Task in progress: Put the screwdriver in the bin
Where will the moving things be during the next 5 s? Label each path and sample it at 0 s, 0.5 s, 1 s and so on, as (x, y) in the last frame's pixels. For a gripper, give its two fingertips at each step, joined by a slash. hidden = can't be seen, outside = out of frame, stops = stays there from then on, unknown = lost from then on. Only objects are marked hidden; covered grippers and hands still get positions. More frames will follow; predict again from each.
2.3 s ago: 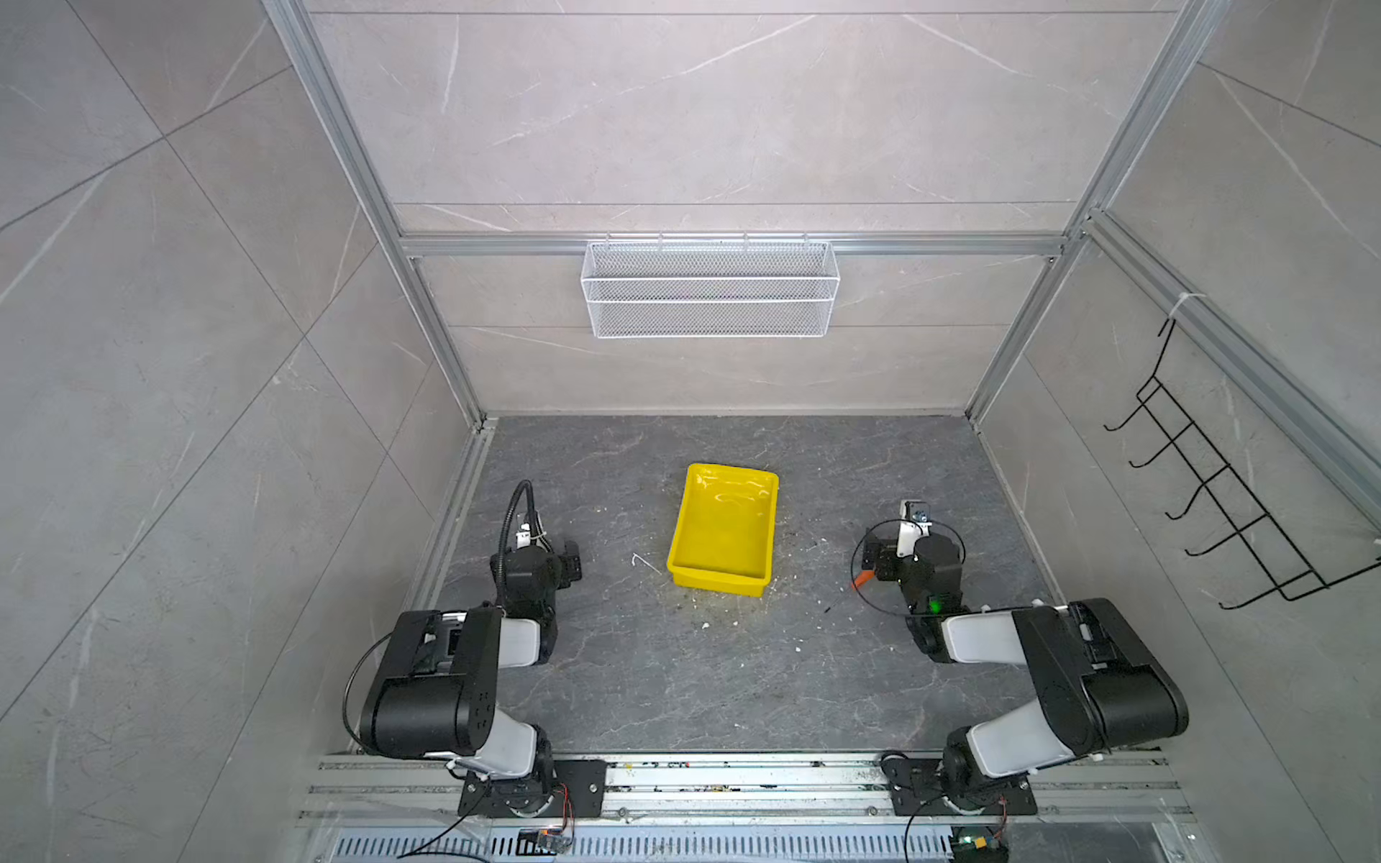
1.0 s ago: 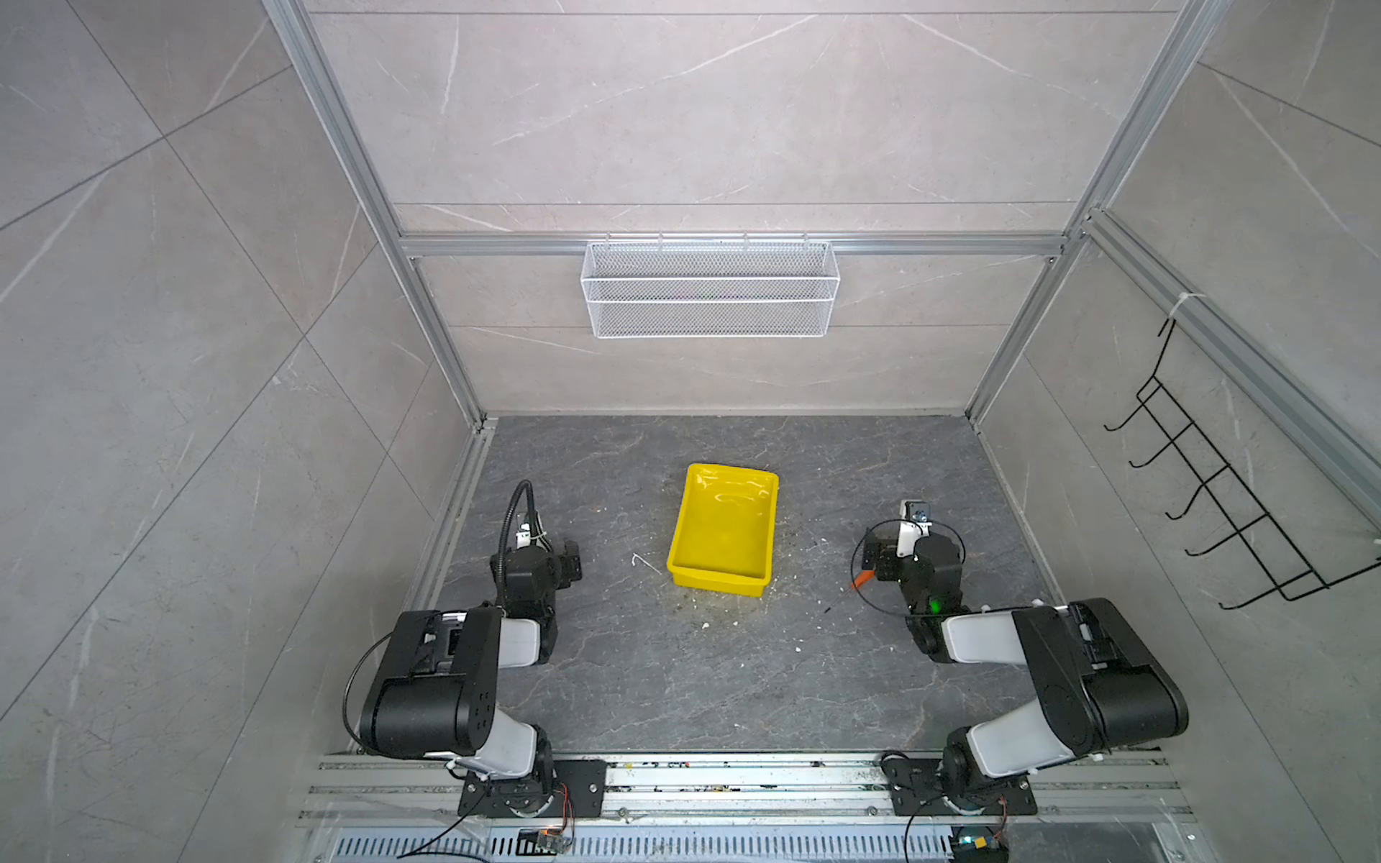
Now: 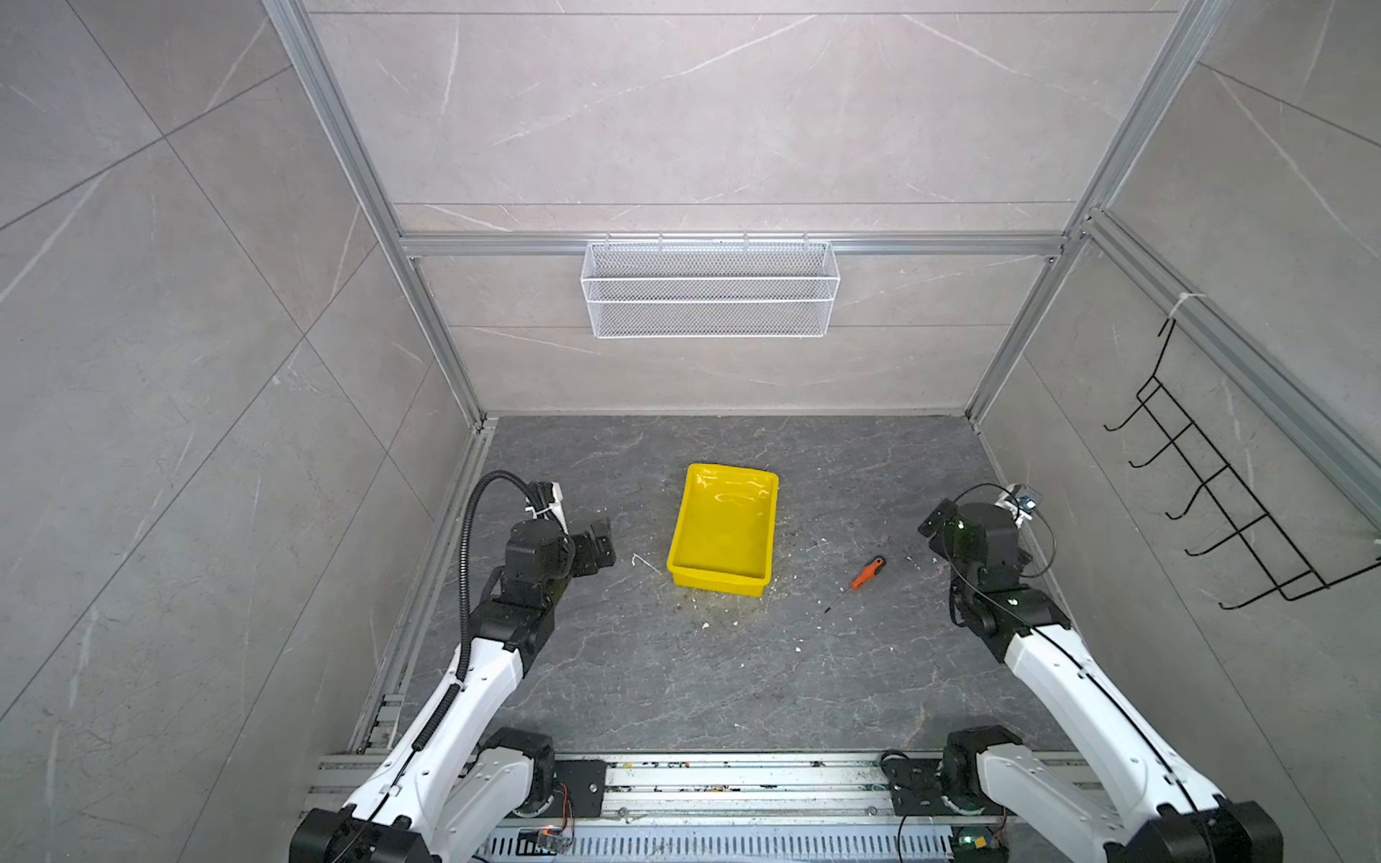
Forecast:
left gripper: (583, 535)/(611, 552) (587, 537)/(604, 570) (567, 535)/(591, 563) (583, 540)/(608, 565) (594, 538)/(618, 560) (608, 534)/(630, 557) (629, 529)/(647, 553) (657, 529)/(669, 550) (685, 532)/(693, 550) (690, 532)/(697, 550) (654, 536)/(667, 559)
right gripper: (921, 531)/(945, 505) (902, 570)/(919, 544) (895, 574)/(911, 550) (885, 565)/(903, 539) (867, 556)/(892, 532) (860, 554)/(888, 532) (862, 559)/(888, 540) (864, 560)/(886, 561) stops

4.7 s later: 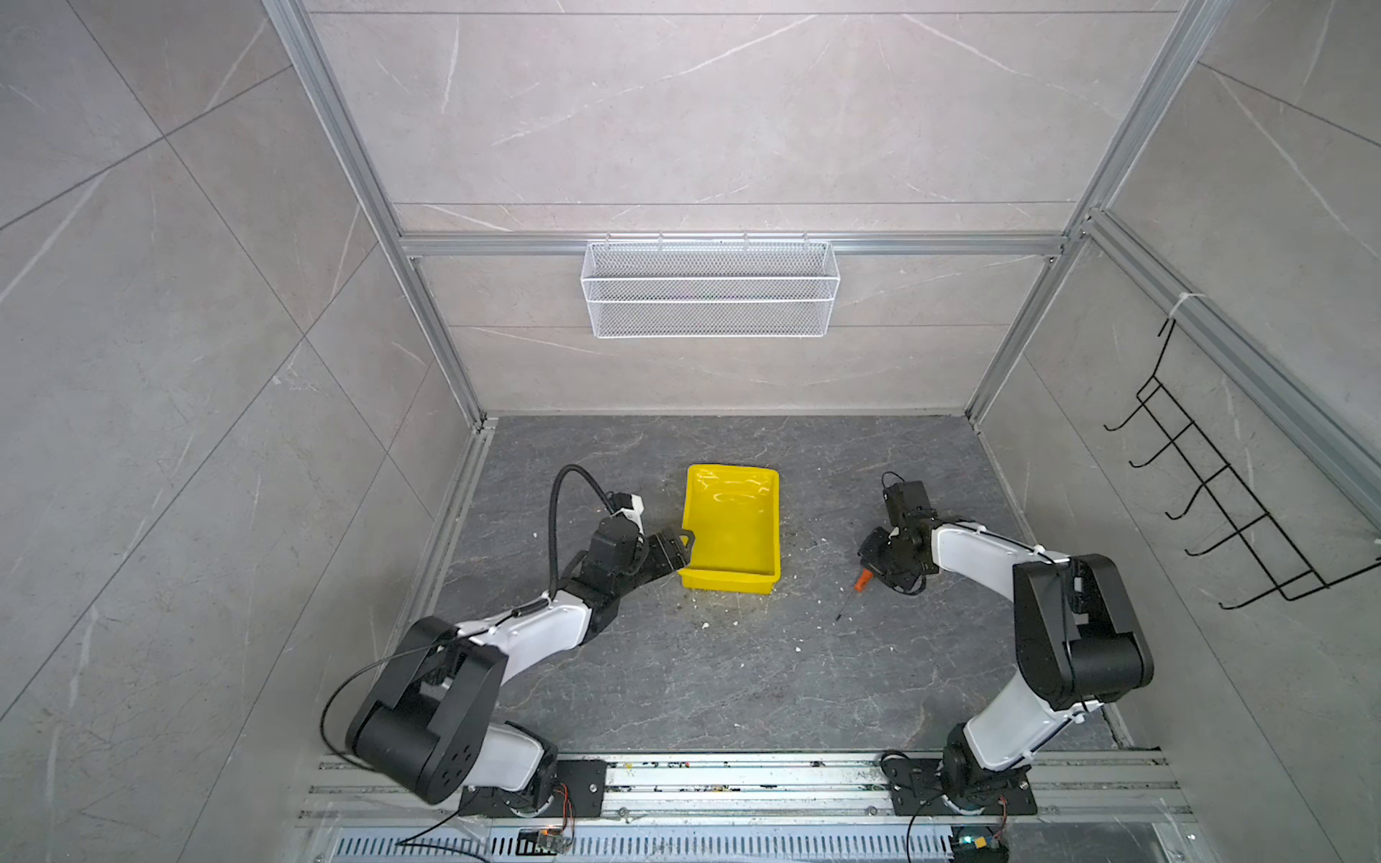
orange-handled screwdriver: (861, 583) (876, 589) (829, 516) (755, 516) (725, 524) (703, 526) (709, 528) stops
left gripper: (686, 531)/(693, 550) (632, 539)/(649, 565) (634, 539)/(652, 567) (626, 537)/(645, 563) (621, 537)/(643, 565) (623, 535)/(643, 563) (624, 533)/(641, 563) (626, 530)/(644, 560) (634, 529)/(650, 560) (622, 534)/(650, 558) (533, 540)/(609, 539)
right gripper: (861, 554)/(883, 570) (870, 561)/(891, 570) (820, 488)/(842, 494) (747, 490)/(768, 496) (714, 498)/(736, 505) (711, 493)/(754, 501) (807, 518)/(885, 523) (855, 528)/(932, 533) (878, 543)/(945, 548) (867, 550)/(945, 554) (867, 550)/(945, 554)

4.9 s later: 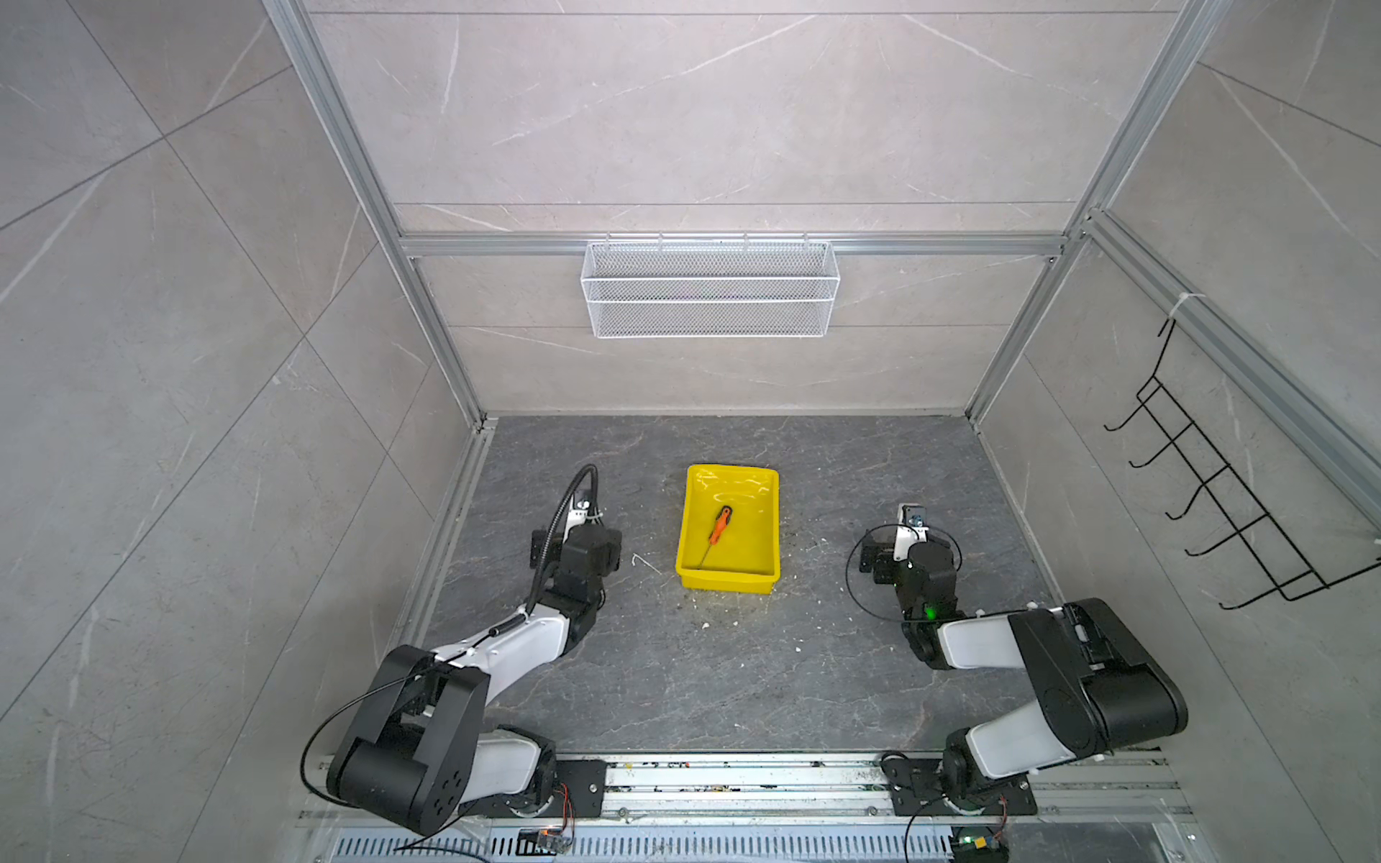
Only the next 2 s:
left gripper: (539, 537)/(615, 537) (509, 550)/(587, 546) (506, 555)/(584, 548) (496, 550)/(574, 540) (492, 548)/(572, 537)

